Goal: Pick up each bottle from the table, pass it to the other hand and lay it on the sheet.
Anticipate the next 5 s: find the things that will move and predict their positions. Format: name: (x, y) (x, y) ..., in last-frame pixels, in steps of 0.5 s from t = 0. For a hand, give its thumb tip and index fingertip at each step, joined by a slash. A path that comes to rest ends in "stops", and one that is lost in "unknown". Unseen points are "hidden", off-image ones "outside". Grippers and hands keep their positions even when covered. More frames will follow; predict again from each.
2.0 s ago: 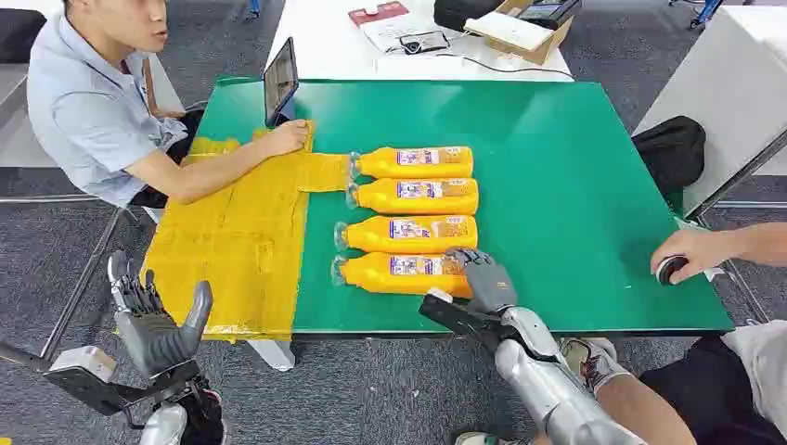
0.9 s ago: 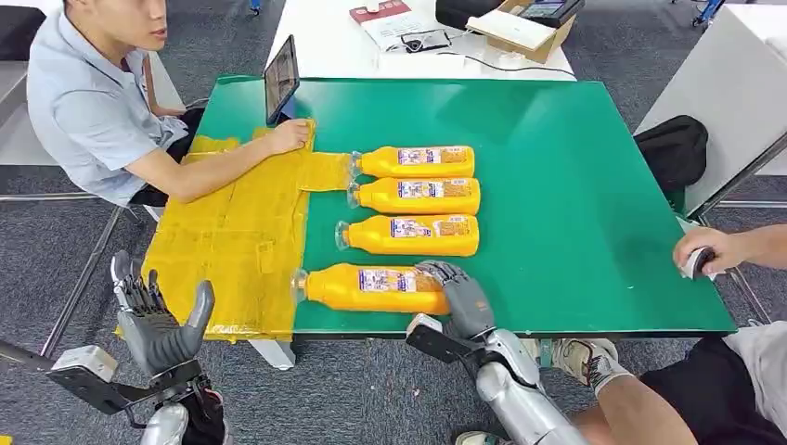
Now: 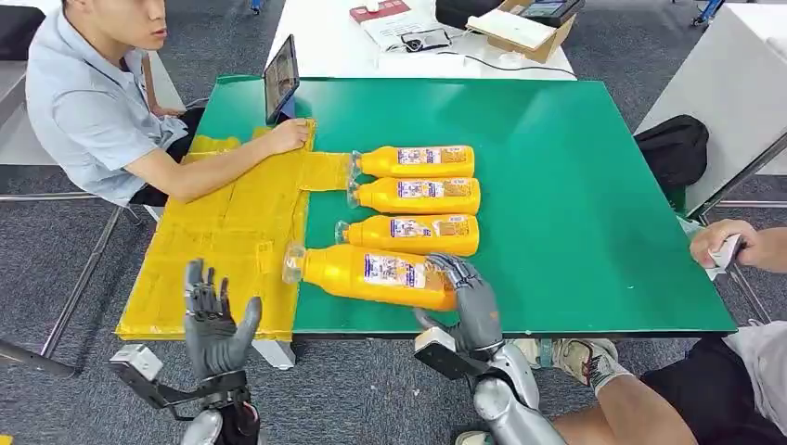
orange detergent bottle: (373, 275) (371, 259) (307, 280) (278, 288) (280, 288) (272, 264) (263, 239) (257, 223) (260, 239) (260, 254) (260, 260)
left robot hand: (256, 299)/(225, 279) (304, 320)/(285, 288) (317, 311)/(293, 261) (307, 296)/(283, 236) (299, 296)/(290, 235) (285, 276)/(285, 217) (272, 257)/(280, 199) (263, 244)/(278, 190) (275, 257)/(292, 216) (283, 267)/(298, 228) (281, 260)/(282, 212)
right robot hand: (416, 310)/(428, 257) (411, 297)/(430, 243) (360, 316)/(371, 256) (338, 323)/(344, 258) (332, 334)/(338, 256) (353, 327)/(357, 248) (374, 320)/(377, 240) (391, 315)/(391, 234) (389, 316)/(388, 235) (391, 317)/(388, 236) (391, 321)/(393, 239)
blue-shirted person's near hand (left): (300, 120)/(310, 125) (300, 120)/(310, 125) (300, 120)/(310, 125) (288, 95)/(296, 101) (256, 71)/(267, 77) (240, 73)/(251, 80) (224, 75)/(235, 82) (212, 83)/(222, 91) (214, 116)/(222, 129) (214, 128)/(220, 144) (247, 149)/(254, 166)
blue-shirted person's far hand (left): (176, 111)/(186, 114) (176, 111)/(186, 114) (176, 111)/(186, 114) (181, 90)/(194, 100) (183, 18)/(211, 27) (191, 40)/(214, 47) (198, 62)/(217, 67) (204, 80)/(219, 84) stops
white-shirted operator's far hand (right): (738, 256)/(701, 262) (762, 312)/(723, 316) (782, 338)/(748, 356) (780, 350)/(746, 368) (783, 347)/(756, 365) (771, 320)/(740, 337) (759, 294)/(725, 310) (749, 273)/(713, 287) (752, 273)/(717, 287) (752, 265)/(717, 280) (733, 249)/(699, 258)
white-shirted operator's near hand (right): outside outside outside outside outside outside outside (684, 401)/(648, 398) (670, 411)/(632, 412) (687, 414)/(644, 419) outside

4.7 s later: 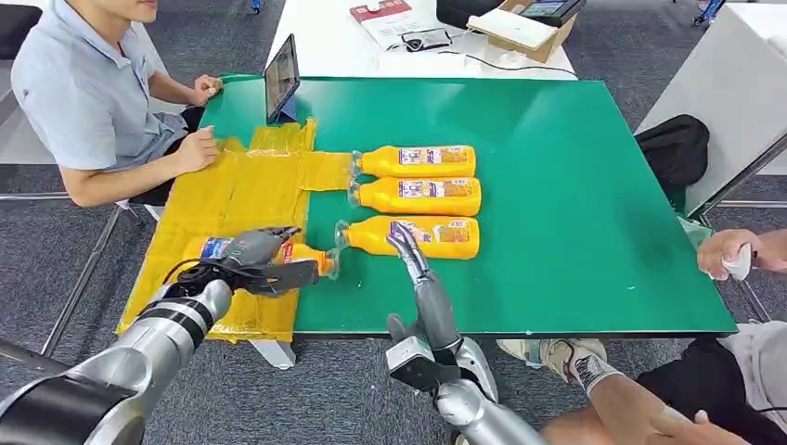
orange detergent bottle: (259, 259) (260, 260) (260, 260) (261, 261) (261, 261) (261, 261) (260, 261) (247, 241) (237, 181) (241, 159) (241, 159)
orange detergent bottle: (409, 237) (416, 240) (422, 242) (429, 253) (433, 260) (439, 253) (443, 252) (443, 254) (443, 250) (437, 249) (425, 243)
left robot hand: (285, 270)/(299, 229) (278, 254)/(270, 202) (270, 237)/(241, 175) (266, 237)/(209, 169) (266, 258)/(195, 188) (271, 262)/(201, 188) (275, 256)/(206, 181) (281, 252)/(213, 175) (284, 253)/(221, 173) (284, 255)/(224, 176) (282, 264)/(227, 194)
right robot hand: (392, 317)/(389, 236) (390, 323)/(396, 241) (388, 329)/(403, 246) (408, 318)/(429, 243) (432, 310)/(451, 246) (440, 300)/(459, 239) (446, 284)/(461, 228) (454, 275)/(465, 220) (465, 271)/(473, 224) (460, 274)/(465, 231) (446, 276)/(453, 231)
blue-shirted person's near hand (left): (213, 127)/(219, 144) (270, 163)/(278, 180) (328, 200)/(336, 217) (371, 225)/(373, 244) (320, 172)/(323, 185) (235, 98)/(249, 107) (216, 151)/(226, 166) (217, 216)/(215, 238) (212, 165)/(207, 186) (213, 119)/(215, 136) (201, 87)/(211, 99)
blue-shirted person's far hand (left): (207, 77)/(221, 84) (207, 78)/(222, 84) (208, 79)/(222, 84) (208, 80)/(223, 84) (209, 80)/(223, 84) (202, 54)/(223, 60) (207, 54)/(228, 56) (218, 74)/(232, 74) stops
white-shirted operator's far hand (right): (751, 259)/(716, 275) (721, 242)/(688, 247) (691, 225)/(661, 219) (668, 220)/(640, 206) (652, 223)/(626, 208) (648, 229)/(621, 215) (634, 230)/(608, 215) (617, 228)/(595, 215) (621, 239)/(601, 226) (636, 234)/(612, 227) (663, 219)/(635, 223)

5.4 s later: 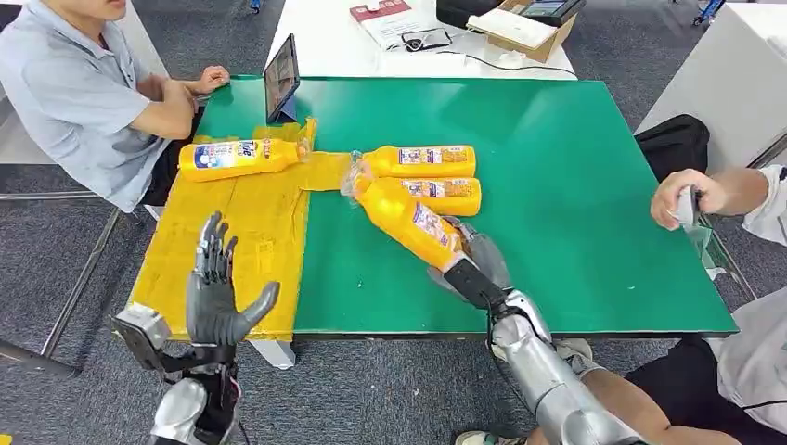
orange detergent bottle: (411, 221) (381, 207) (283, 237) (272, 238) (261, 239) (256, 239) (273, 235) (287, 256) (299, 257) (304, 257) (294, 256)
orange detergent bottle: (414, 195) (414, 195) (414, 195) (414, 195) (414, 195) (414, 195) (414, 195) (414, 195) (414, 195) (433, 206) (449, 229)
left robot hand: (274, 284)/(234, 237) (305, 306)/(264, 252) (311, 274)/(275, 193) (307, 267)/(273, 200) (303, 259)/(271, 206) (298, 254)/(271, 211) (285, 255)/(281, 208) (285, 272)/(299, 230) (300, 276)/(307, 224) (304, 253)/(282, 194) (290, 235)/(240, 176)
right robot hand: (430, 272)/(443, 219) (402, 257)/(417, 199) (327, 284)/(328, 216) (322, 298)/(326, 221) (317, 311)/(324, 226) (320, 324)/(327, 232) (358, 336)/(350, 242) (375, 342)/(358, 246) (379, 341)/(362, 249) (377, 343)/(380, 248) (389, 339)/(409, 246)
blue-shirted person's near hand (left): (184, 89)/(194, 101) (188, 93)/(200, 103) (188, 93)/(200, 103) (188, 93)/(200, 103) (188, 93)/(200, 103) (188, 93)/(200, 103) (188, 93)/(200, 103) (176, 60)/(187, 73) (266, 113)/(278, 130) (362, 173)/(367, 192) (388, 222)/(390, 243)
white-shirted operator's far hand (right): (700, 207)/(668, 225) (781, 295)/(738, 307) (785, 328)/(765, 360) (779, 299)/(756, 327) (774, 269)/(747, 293) (769, 245)/(740, 266) (765, 241)/(741, 262) (762, 240)/(742, 261) (760, 239)/(740, 261) (753, 227)/(732, 250) (731, 216)/(708, 229)
white-shirted operator's near hand (right): outside outside outside outside outside outside (692, 407)/(651, 407) (684, 408)/(644, 415) (727, 389)/(695, 401) outside outside

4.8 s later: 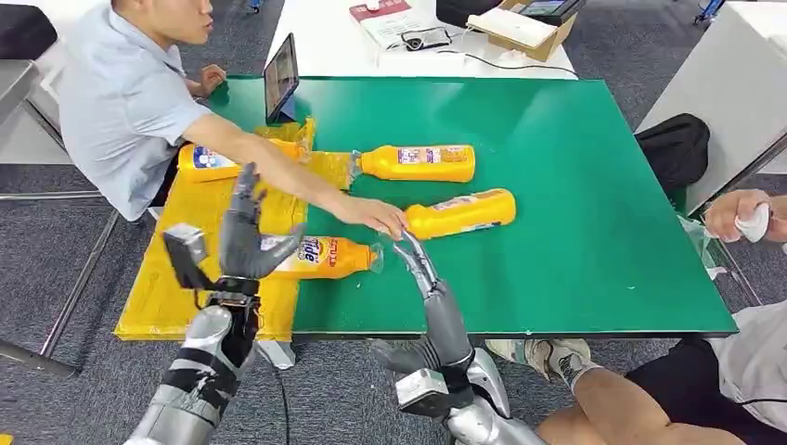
orange detergent bottle: (304, 257) (280, 255) (252, 235) (232, 196) stops
orange detergent bottle: (453, 216) (444, 249) (438, 275) (439, 272) (439, 269) (440, 265) (442, 259) (429, 257) (425, 240) (405, 242) (366, 263)
left robot hand: (301, 229)/(253, 166) (273, 244)/(221, 191) (250, 256)/(195, 211) (257, 256)/(197, 209) (264, 258)/(200, 208) (266, 262)/(204, 210) (267, 266)/(207, 212) (252, 263)/(205, 215) (244, 269)/(208, 227) (265, 284)/(232, 231) (301, 300)/(267, 225)
right robot hand: (373, 345)/(395, 246) (413, 329)/(430, 246) (447, 313)/(461, 243) (455, 301)/(472, 239) (462, 294)/(479, 239) (466, 292)/(480, 240) (469, 290)/(478, 245) (457, 297)/(466, 249) (449, 290)/(466, 238) (432, 294)/(450, 238) (403, 312)/(416, 251)
blue-shirted person's near hand (left): (403, 218)/(402, 237) (366, 229)/(371, 251) (325, 222)/(333, 245) (230, 104)/(246, 114) (191, 45)/(220, 65) (177, 31)/(204, 57) (144, 10)/(160, 27) (189, 62)/(199, 77) (229, 84)/(238, 98) (239, 81)/(249, 94) (239, 82)/(249, 94)
blue-shirted person's far hand (left): (213, 73)/(226, 75) (213, 74)/(227, 76) (214, 75)/(228, 77) (204, 51)/(222, 58) (200, 17)/(223, 30) (201, 6)/(223, 19) (197, 5)/(218, 17) (207, 51)/(224, 57) (211, 77)/(225, 82) (191, 69)/(204, 72) (161, 52)/(173, 51)
white-shirted operator's far hand (right): (746, 216)/(726, 238) (707, 214)/(682, 216) (672, 213)/(644, 198) (657, 219)/(631, 205) (650, 224)/(629, 212) (655, 220)/(634, 212) (665, 213)/(641, 210) (682, 194)/(654, 205) (711, 189)/(676, 207) (728, 220)/(690, 237) (735, 268)/(698, 281)

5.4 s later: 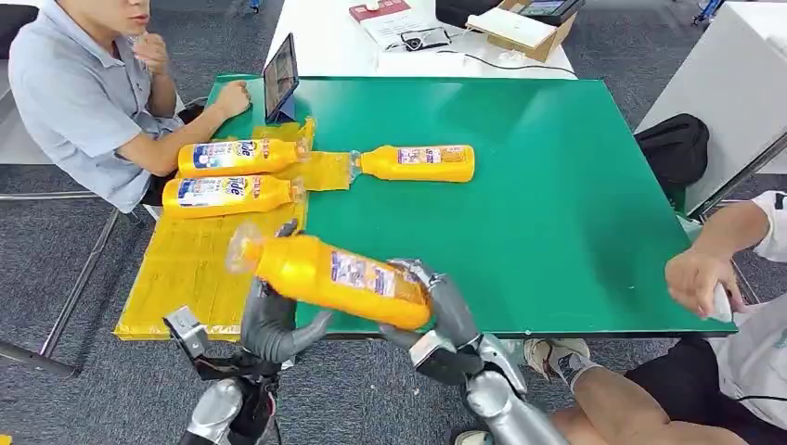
orange detergent bottle: (334, 279) (329, 297) (328, 306) (321, 294) (292, 273) (235, 250) (266, 250) (278, 253) (293, 261) (304, 266) (304, 266)
orange detergent bottle: (414, 163) (414, 163) (414, 163) (414, 163) (414, 163) (414, 163) (414, 163) (414, 163) (414, 163) (414, 163) (470, 214)
left robot hand: (330, 313)/(295, 221) (338, 324)/(321, 230) (345, 326)/(338, 252) (341, 305)/(332, 254) (316, 273)/(297, 235) (271, 245)/(231, 224) (291, 261)/(281, 223) (304, 271)/(309, 224) (339, 284)/(340, 223) (371, 282)/(358, 208) (277, 219)/(252, 204)
right robot hand: (380, 327)/(390, 262) (372, 339)/(373, 273) (366, 343)/(363, 278) (362, 343)/(359, 269) (380, 329)/(384, 252) (432, 296)/(439, 232) (421, 298)/(419, 232) (417, 299)/(411, 234) (418, 299)/(411, 238) (421, 297)/(414, 240) (395, 317)/(425, 242)
blue-shirted person's near hand (left): (240, 82)/(250, 95) (240, 82)/(250, 95) (240, 82)/(250, 95) (240, 82)/(250, 95) (240, 83)/(250, 95) (240, 84)/(250, 96) (240, 83)/(250, 95) (239, 81)/(249, 94) (267, 73)/(277, 85) (366, 133)/(375, 152) (418, 211)/(417, 235)
blue-shirted person's far hand (left): (138, 38)/(148, 34) (120, 46)/(121, 39) (115, 53)/(110, 43) (138, 51)/(139, 42) (184, 59)/(196, 55) (221, 75)/(235, 76) (221, 75)/(235, 76) (221, 75)/(234, 76) (215, 79)/(230, 84) stops
white-shirted operator's far hand (right): (740, 307)/(703, 316) (733, 320)/(696, 323) (742, 329)/(703, 335) (751, 307)/(700, 317) (738, 266)/(685, 279) (729, 240)/(692, 256) (731, 240)/(695, 253) (728, 238)/(692, 256) (724, 237)/(688, 254) (734, 221)/(697, 234) (713, 197)/(682, 184)
white-shirted operator's near hand (right): outside outside outside outside outside outside (633, 365)/(601, 375) (657, 341)/(618, 352) (717, 325)/(668, 326) (772, 368)/(735, 372) outside

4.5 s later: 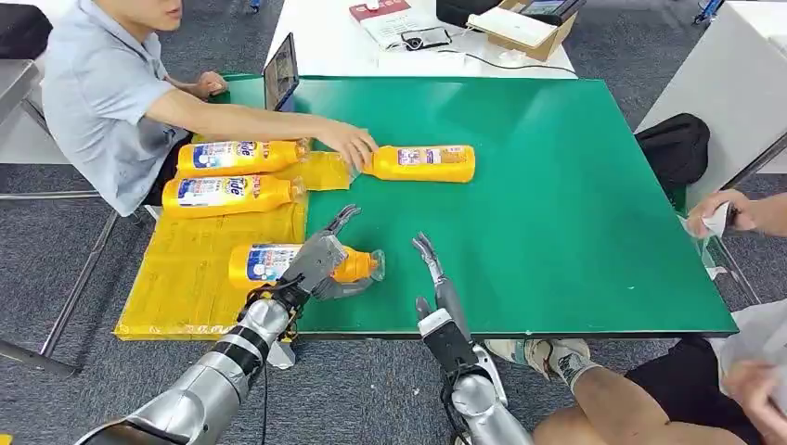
orange detergent bottle: (304, 266) (304, 266) (277, 256) (258, 248) (243, 240) (228, 233) (223, 230) (224, 230) (226, 226) (229, 219) (232, 213)
orange detergent bottle: (414, 163) (470, 214) (442, 254) (431, 269) (429, 266) (427, 263) (424, 261) (419, 261) (409, 258) (396, 254) (390, 250)
left robot hand: (371, 282)/(358, 208) (277, 219)/(252, 204) (232, 241)/(180, 230) (217, 250)/(153, 239) (221, 250)/(156, 237) (226, 251)/(159, 235) (229, 253)/(163, 237) (231, 257)/(168, 240) (253, 270)/(201, 249) (287, 290)/(255, 263) (309, 313)/(283, 268)
right robot hand: (421, 297)/(414, 240) (395, 317)/(425, 242) (429, 306)/(451, 233) (447, 298)/(464, 232) (454, 294)/(468, 236) (462, 289)/(472, 239) (461, 292)/(469, 245) (455, 298)/(463, 251) (445, 300)/(454, 249) (433, 299)/(445, 242) (427, 295)/(439, 237)
blue-shirted person's near hand (left): (366, 133)/(375, 152) (418, 211)/(417, 235) (362, 240)/(367, 266) (309, 229)/(313, 255) (259, 192)/(258, 218) (208, 156)/(202, 181) (194, 157)/(190, 183) (205, 183)/(208, 211) (217, 188)/(223, 218) (230, 181)/(235, 211) (229, 168)/(234, 188)
blue-shirted person's far hand (left): (211, 81)/(228, 89) (213, 79)/(225, 87) (213, 81)/(226, 88) (211, 87)/(226, 90) (208, 94)/(225, 94) (205, 102)/(224, 97) (203, 106)/(223, 98) stops
white-shirted operator's far hand (right): (734, 221)/(697, 234) (713, 197)/(682, 184) (679, 213)/(649, 199) (659, 226)/(631, 212) (648, 236)/(622, 224) (638, 247)/(613, 236) (638, 244)/(615, 238) (647, 233)/(625, 232) (666, 227)/(641, 232) (692, 224)/(663, 236) (716, 245)/(679, 261)

